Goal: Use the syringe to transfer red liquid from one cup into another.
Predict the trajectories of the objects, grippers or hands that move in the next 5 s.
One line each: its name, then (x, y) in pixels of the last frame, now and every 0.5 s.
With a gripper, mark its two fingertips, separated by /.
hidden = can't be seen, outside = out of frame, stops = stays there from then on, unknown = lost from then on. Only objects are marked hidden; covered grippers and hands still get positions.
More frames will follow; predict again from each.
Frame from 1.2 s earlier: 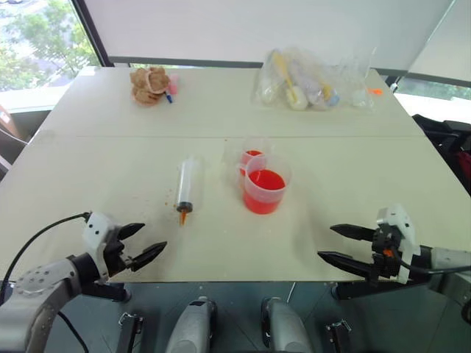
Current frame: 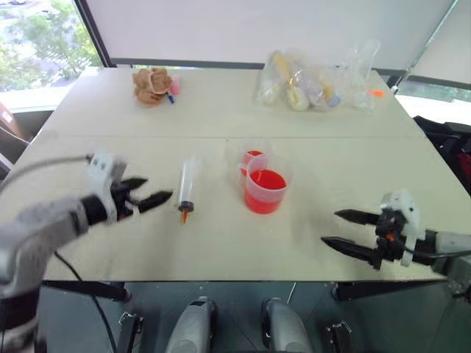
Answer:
clear syringe with orange tip: (187, 187) (185, 187) (194, 144) (229, 67) (281, 107) (283, 139) (280, 148) (282, 148) (281, 143) (288, 144) (293, 116)
left gripper: (173, 192)/(148, 179) (187, 180)/(166, 171) (207, 137)/(188, 131) (247, 55)/(225, 50) (299, 100)/(276, 90) (299, 136)/(281, 121) (295, 149)/(278, 133) (298, 150)/(281, 134) (295, 148)/(277, 132) (298, 154)/(281, 137) (306, 125)/(285, 109)
right gripper: (321, 238)/(334, 213) (307, 213)/(319, 176) (304, 183)/(321, 144) (324, 132)/(352, 97) (332, 93)/(370, 61) (315, 101)/(349, 67) (296, 111)/(320, 83) (297, 105)/(304, 95) (297, 99)/(300, 93) (305, 98)/(324, 79) (331, 103)/(358, 85)

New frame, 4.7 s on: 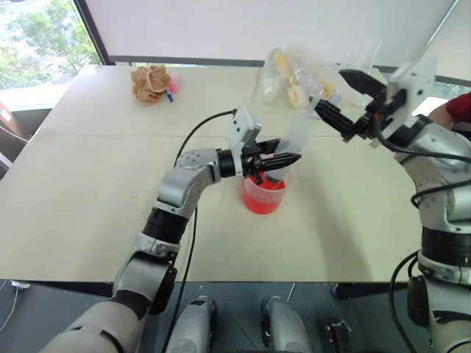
clear syringe with orange tip: (291, 145) (295, 97) (283, 88) (274, 99) (270, 105) (269, 106) (267, 108) (261, 113) (265, 99) (240, 50) (200, 126)
left gripper: (302, 156)/(284, 139) (309, 105)/(286, 89) (297, 93)/(275, 79) (287, 105)/(268, 91) (282, 113)/(264, 100) (280, 114)/(262, 100) (278, 114)/(261, 100) (275, 113)/(257, 99) (278, 100)/(261, 84) (253, 41)/(231, 33) (212, 117)/(192, 111)
right gripper: (310, 98)/(339, 71) (346, 107)/(370, 93) (340, 104)/(368, 89) (309, 70)/(342, 44) (290, 64)/(318, 38) (284, 62)/(299, 47) (277, 62)/(280, 56) (272, 71)/(275, 65) (264, 81)/(284, 60) (329, 92)/(352, 76) (298, 175)/(304, 147)

